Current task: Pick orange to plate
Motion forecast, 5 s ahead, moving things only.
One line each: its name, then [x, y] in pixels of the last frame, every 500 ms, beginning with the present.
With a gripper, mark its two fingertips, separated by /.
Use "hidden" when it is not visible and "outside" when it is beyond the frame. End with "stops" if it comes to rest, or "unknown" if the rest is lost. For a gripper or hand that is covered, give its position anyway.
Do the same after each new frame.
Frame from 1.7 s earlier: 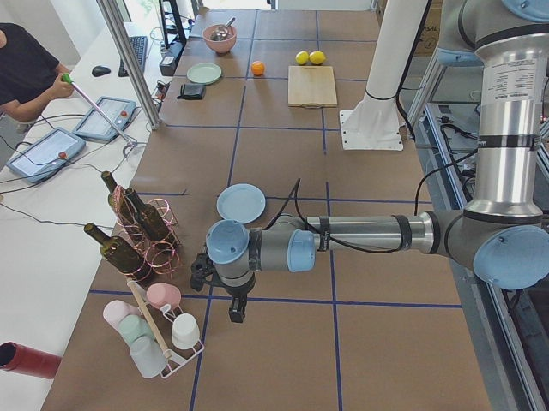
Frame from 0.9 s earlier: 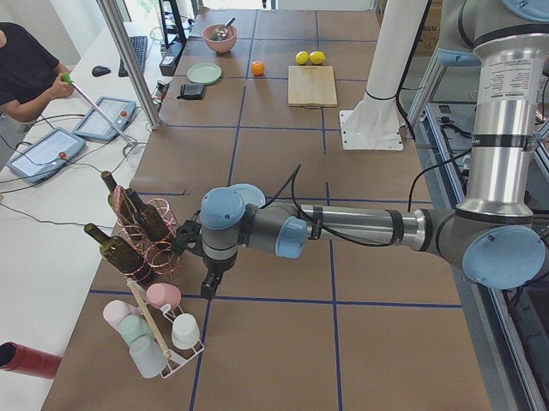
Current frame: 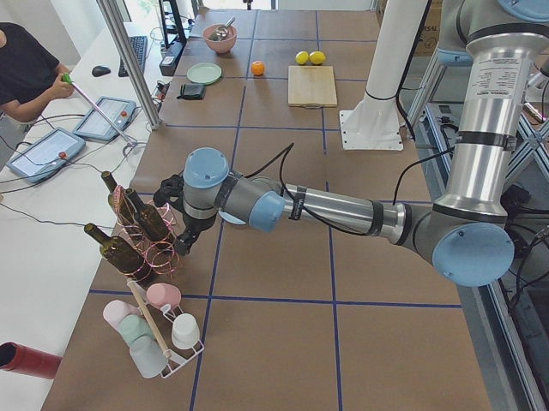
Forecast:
light blue plate: [241, 203] [241, 203] [241, 203] [241, 203] [241, 203] [239, 198] [237, 193] [235, 184] [235, 156] [235, 127] [236, 124]
robot's left gripper: [186, 251]/[206, 227] [201, 246]/[217, 223] [227, 227]/[234, 206] [239, 224]/[243, 204] [237, 226]/[240, 209] [242, 226]/[244, 211] [244, 218]/[244, 215] [229, 200]/[229, 200] [217, 156]/[217, 155] [234, 135]/[234, 135] [242, 132]/[242, 132]
robot's right gripper: [246, 7]/[242, 1] [244, 8]/[242, 1] [241, 8]/[241, 1] [241, 8]/[241, 3] [241, 7]/[241, 2] [241, 7]/[241, 2] [241, 7]/[241, 2] [242, 11]/[242, 6] [238, 26]/[239, 20] [236, 43]/[238, 36] [238, 47]/[240, 40]

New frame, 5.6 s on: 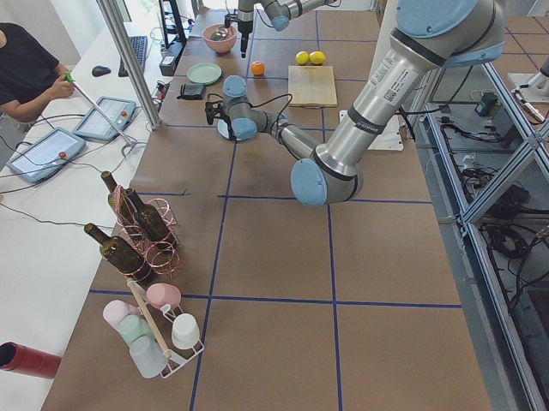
orange: [257, 68] [257, 68] [257, 68] [255, 68] [250, 69] [244, 69] [240, 83] [236, 106] [234, 116] [231, 124] [228, 131]
robot's left gripper: [231, 139]/[230, 128] [218, 143]/[217, 123] [215, 145]/[215, 125] [214, 145]/[214, 125] [213, 146]/[212, 126] [199, 165]/[203, 145] [181, 187]/[194, 169] [173, 196]/[188, 177] [172, 199]/[187, 180] [173, 207]/[187, 188] [174, 223]/[189, 203]
robot's right gripper: [241, 54]/[242, 45] [247, 64]/[248, 54] [251, 69]/[252, 58] [253, 70]/[253, 60] [253, 70]/[253, 62] [242, 68]/[244, 61] [232, 79]/[235, 73] [229, 107]/[231, 98] [235, 119]/[236, 110] [228, 113]/[230, 102] [218, 76]/[219, 64]

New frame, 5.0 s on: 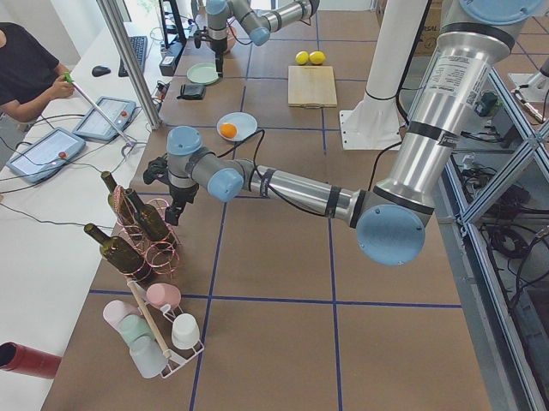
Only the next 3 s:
robot's left gripper: [174, 223]/[189, 203] [169, 247]/[188, 226] [184, 271]/[202, 247] [210, 291]/[224, 263] [219, 296]/[229, 265] stops
robot's right gripper: [218, 76]/[219, 64] [220, 35]/[218, 25] [234, 9]/[230, 2] outside outside outside outside

